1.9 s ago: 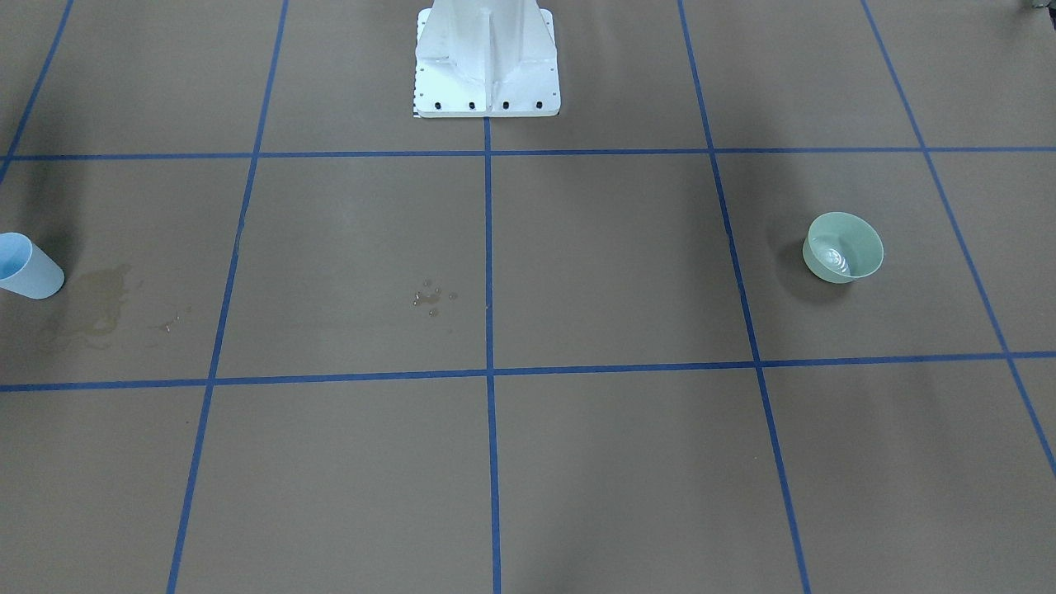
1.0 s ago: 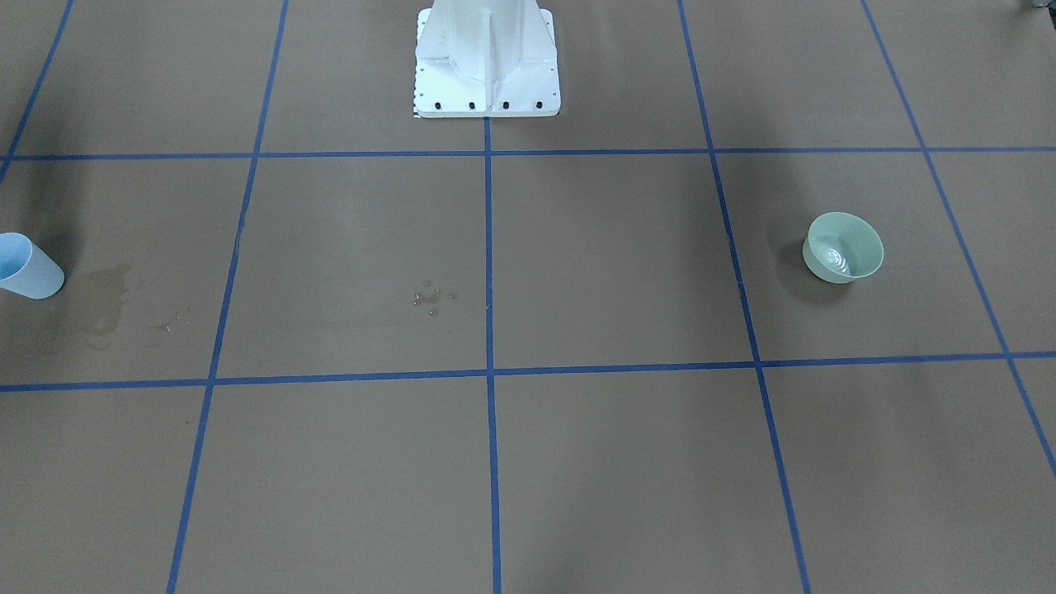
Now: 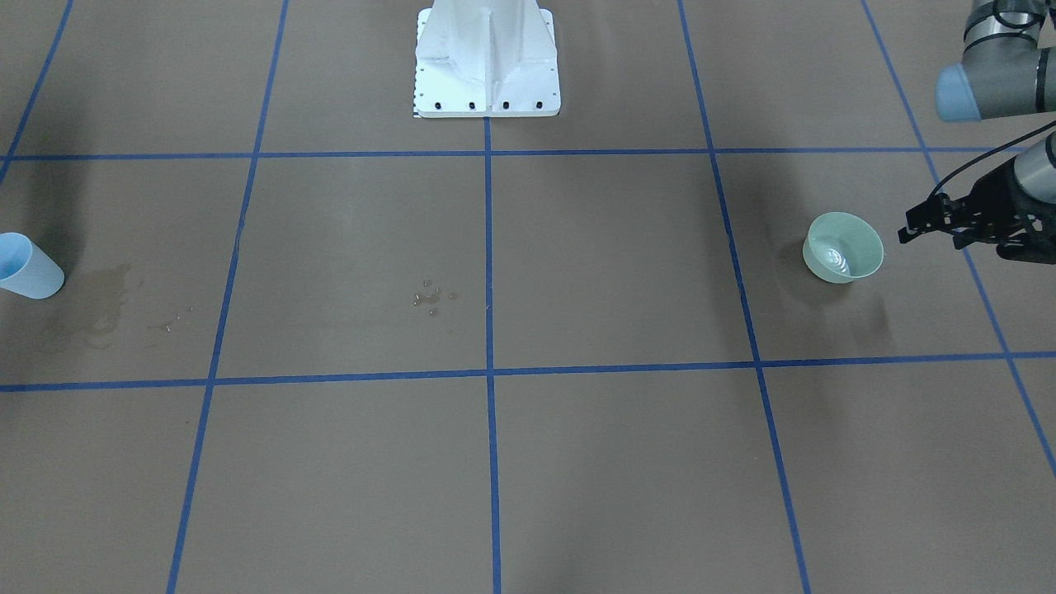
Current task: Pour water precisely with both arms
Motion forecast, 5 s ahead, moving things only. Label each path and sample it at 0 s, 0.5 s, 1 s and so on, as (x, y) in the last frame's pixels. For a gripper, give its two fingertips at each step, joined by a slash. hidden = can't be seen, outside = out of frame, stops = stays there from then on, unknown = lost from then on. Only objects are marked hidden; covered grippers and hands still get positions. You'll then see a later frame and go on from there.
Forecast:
pale green bowl: (843, 248) (834, 249) (824, 251) (791, 255) (677, 268) (563, 282) (495, 290) (484, 293) stops
robot's left gripper: (958, 241)/(907, 236) (916, 260)/(868, 252) (886, 262)/(853, 255) (835, 260)/(834, 260) (706, 264)/(705, 264) (562, 280)/(561, 280) (518, 292)/(517, 293) (515, 292)/(514, 293) (519, 294)/(518, 295) stops

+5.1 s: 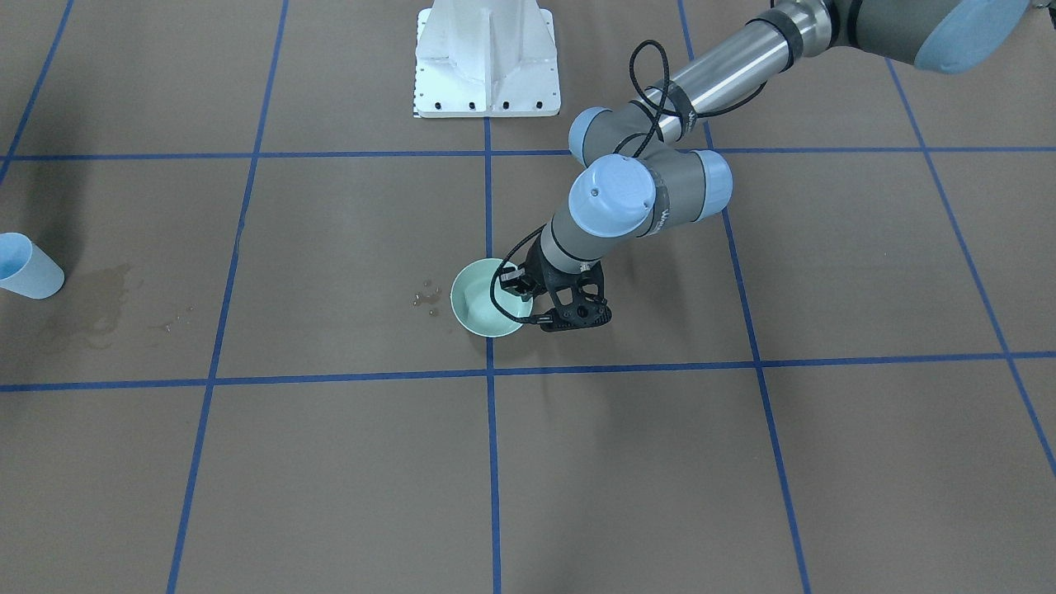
robot's left gripper: (526, 295)/(523, 296) (543, 290)/(501, 294) (578, 272)/(523, 273) (641, 249)/(589, 250) (654, 247)/(603, 248) stops
robot's right gripper: outside outside outside outside outside outside (4, 238)/outside (17, 242)/outside (27, 244)/outside stops

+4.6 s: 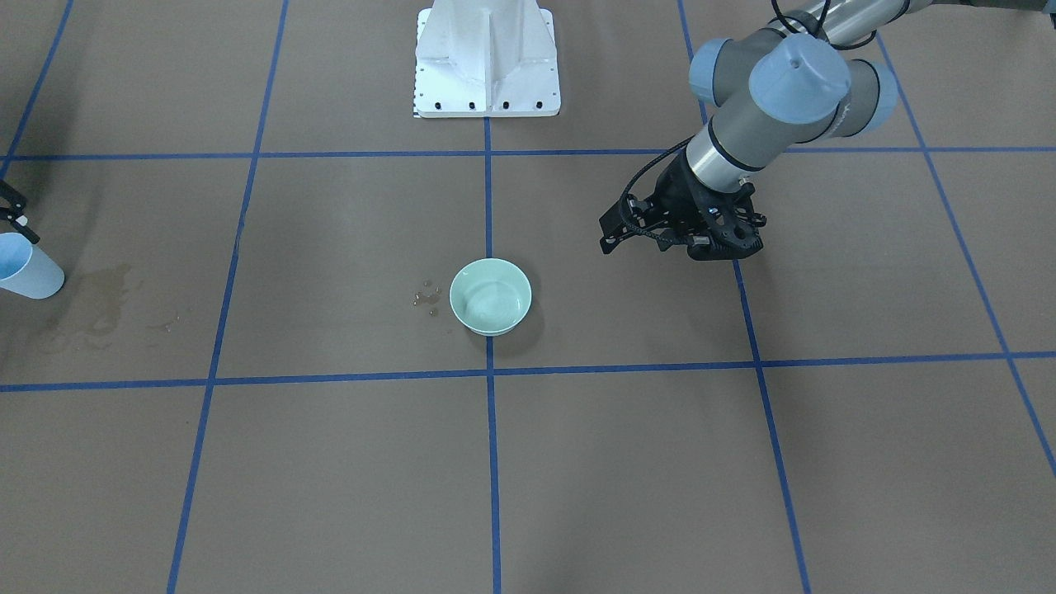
light blue cup: (26, 266) (26, 266) (27, 266) (36, 266) (45, 266) (115, 274) (198, 281) (282, 277) (366, 273) (441, 269) (440, 270)
robot's left gripper: (657, 247)/(606, 248) (657, 244)/(605, 246) (657, 244)/(605, 245) (657, 243)/(605, 245) (658, 243)/(605, 244) (669, 246)/(617, 248) (704, 258)/(651, 259) (744, 268)/(692, 270) (781, 270)/(729, 271) (792, 270)/(740, 270) (801, 269)/(750, 268)
robot's right gripper: (29, 245)/outside (35, 245)/outside (38, 252)/outside (42, 263)/outside (61, 262)/(20, 291) (105, 272)/(59, 302) (241, 277)/(197, 307) (395, 245)/(356, 270) (447, 253)/(415, 276) (458, 264)/(437, 288) (452, 265)/(440, 290)

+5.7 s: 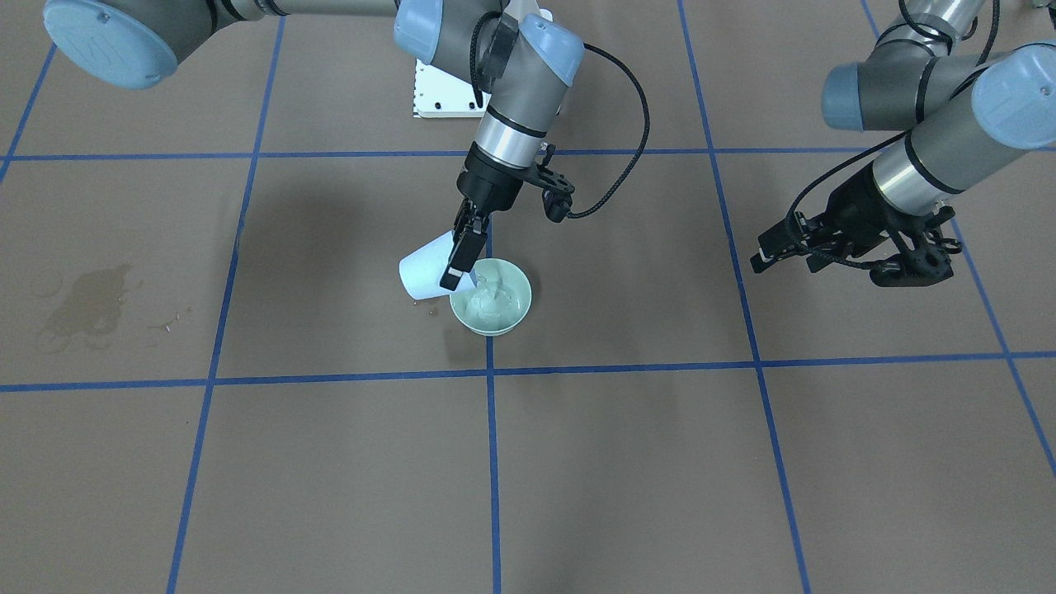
light blue cup: (436, 267) (436, 270) (437, 272) (437, 275) (401, 263) (362, 250) (322, 240) (245, 246) (152, 259) (97, 267) (110, 263)
robot's left gripper: (806, 268)/(755, 267) (808, 267)/(757, 267) (813, 265)/(763, 265) (818, 265)/(768, 266) (821, 265)/(771, 266) (821, 265)/(771, 265) (821, 264)/(770, 264) stops
robot's right gripper: (446, 266)/(444, 289) (439, 269)/(446, 293) (436, 273)/(454, 296) (432, 277)/(457, 300) (440, 276)/(452, 295) (396, 257)/(371, 270) (324, 248)/(275, 257) (223, 263)/(167, 269) (157, 269)/(105, 276) (112, 275)/(64, 284) (141, 272)/(95, 281)

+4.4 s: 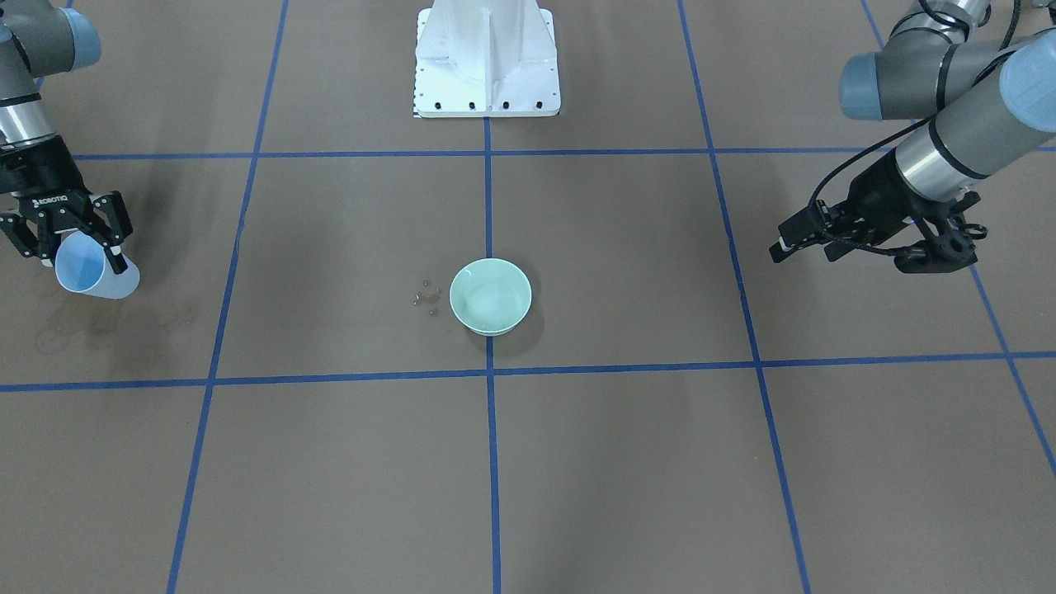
light blue cup: (96, 267) (109, 264) (122, 260) (131, 256) stops
robot's left gripper: (824, 257)/(774, 257) (824, 257)/(774, 257) (823, 257)/(774, 257) (823, 256)/(773, 256) (818, 257)/(768, 257) (805, 261)/(754, 260) (747, 268)/(694, 271) (652, 277)/(598, 281) (595, 285)/(540, 290) (558, 286)/(511, 290) (535, 289)/(524, 290)
robot's right gripper: (115, 274)/(67, 283) (136, 274)/(89, 282) (151, 267)/(105, 275) (150, 265)/(104, 273) (148, 258)/(92, 268) (140, 241)/(77, 253) (133, 224)/(70, 239) (66, 226)/outside outside outside outside

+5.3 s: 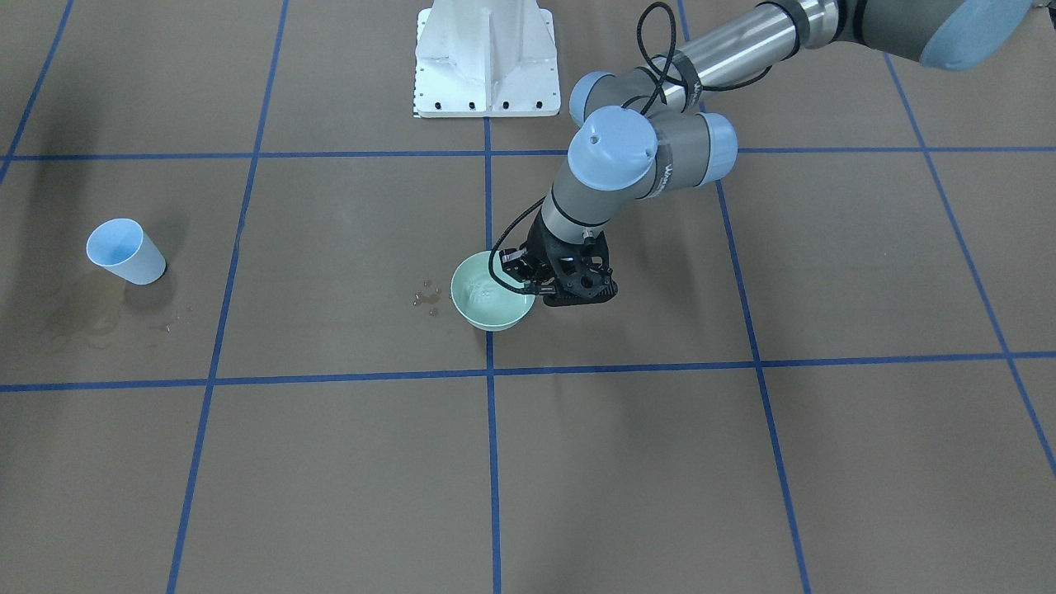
pale green bowl: (492, 290) (628, 281) (765, 272) (841, 269) (856, 273) (872, 276) stops
robot's left gripper: (528, 287)/(527, 287) (621, 277)/(620, 277) (791, 269)/(790, 269) (894, 273)/(893, 273) (910, 273)/(906, 273) (964, 276)/(912, 265) outside outside outside outside outside

